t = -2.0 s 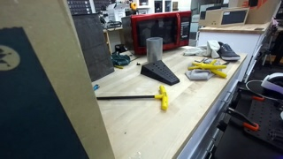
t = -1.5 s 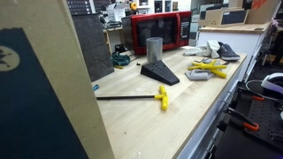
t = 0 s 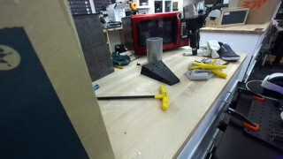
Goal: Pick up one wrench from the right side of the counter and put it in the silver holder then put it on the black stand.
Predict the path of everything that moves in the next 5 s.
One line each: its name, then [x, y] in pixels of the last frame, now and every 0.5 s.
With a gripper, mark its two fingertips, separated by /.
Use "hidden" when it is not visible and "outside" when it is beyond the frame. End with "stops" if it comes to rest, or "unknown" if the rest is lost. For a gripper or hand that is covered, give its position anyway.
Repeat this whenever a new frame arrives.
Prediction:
small yellow T-handle wrench: [200, 64] [200, 64] [200, 64] [198, 61] [191, 53] [175, 39] [159, 29] [150, 26] [146, 26] [145, 27] [148, 28]
gripper: [197, 49]/[195, 54] [198, 55]/[196, 60] [197, 61]/[196, 66] [195, 64]/[195, 65] [189, 54]/[188, 56] [172, 38]/[171, 39] [156, 28]/[154, 28] [144, 25]/[143, 24] [143, 27]/[141, 25] [141, 25]/[139, 23] [144, 28]/[143, 26]

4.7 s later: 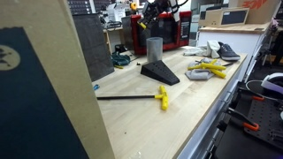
small yellow T-handle wrench: [145, 27] [149, 29] [153, 32] [153, 33] [154, 40] stops
gripper: [141, 26]/[140, 23] [147, 28]/[145, 26] [151, 30]/[149, 27] [150, 30]/[149, 28] [153, 32]/[151, 28] [158, 31]/[152, 23] [163, 27]/[156, 21] [167, 23]/[163, 19] [172, 18]/[171, 15] stops

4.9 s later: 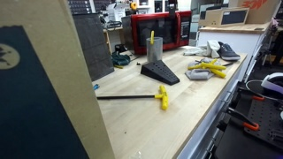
gripper: [172, 19]/[171, 16] [171, 23]/[173, 23] [162, 24]/[169, 25] [156, 24]/[166, 24] [150, 29]/[161, 28] [146, 32]/[158, 31] [145, 34]/[157, 33] [143, 38]/[155, 37] [146, 37]/[159, 35] [149, 40]/[160, 37] [153, 39]/[157, 38]

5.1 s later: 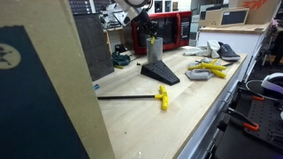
small yellow T-handle wrench: [154, 41] [152, 37] [143, 30] [128, 28] [123, 39] [127, 44] [140, 45] [151, 48] [157, 51] [161, 55] [169, 55]
gripper: [154, 38]/[156, 38] [152, 35]/[154, 35] [147, 21]/[149, 21] [128, 26]/[131, 27] [120, 41]/[122, 41] [127, 42]/[129, 43] [141, 42]/[143, 43] [152, 45]/[154, 46] [159, 48]/[161, 49] [162, 52]/[164, 52] [171, 53]/[173, 53]

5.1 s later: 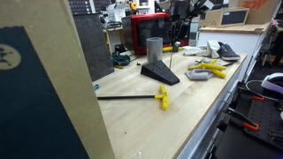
small yellow T-handle wrench: [172, 55] [177, 54] [171, 52] [166, 54] [167, 57] [165, 60] [164, 61] [165, 62] [166, 62] [166, 61] [164, 59]
gripper: [173, 52]/[175, 52] [179, 51]/[181, 51] [172, 48]/[174, 48] [167, 51]/[169, 51] [168, 54]/[170, 54] [166, 57]/[168, 57] [165, 58]/[167, 58] [166, 59]/[168, 59] [168, 58]/[170, 58] [167, 58]/[169, 58] [164, 57]/[167, 57]

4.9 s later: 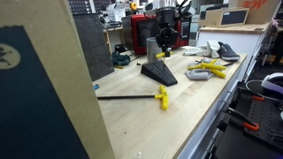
small yellow T-handle wrench: [164, 61] [164, 56] [168, 58] [169, 59] [170, 59] [170, 60] [169, 60] [167, 59] [165, 60] [165, 62] [165, 63]
gripper: [165, 57]/[167, 57] [165, 53]/[168, 53] [169, 55]/[171, 55] [171, 56]/[174, 56] [171, 56]/[174, 56] [171, 56]/[173, 56] [170, 56]/[173, 56] [168, 56]/[170, 56] [166, 57]/[169, 57] [167, 58]/[169, 58] [166, 60]/[169, 61]

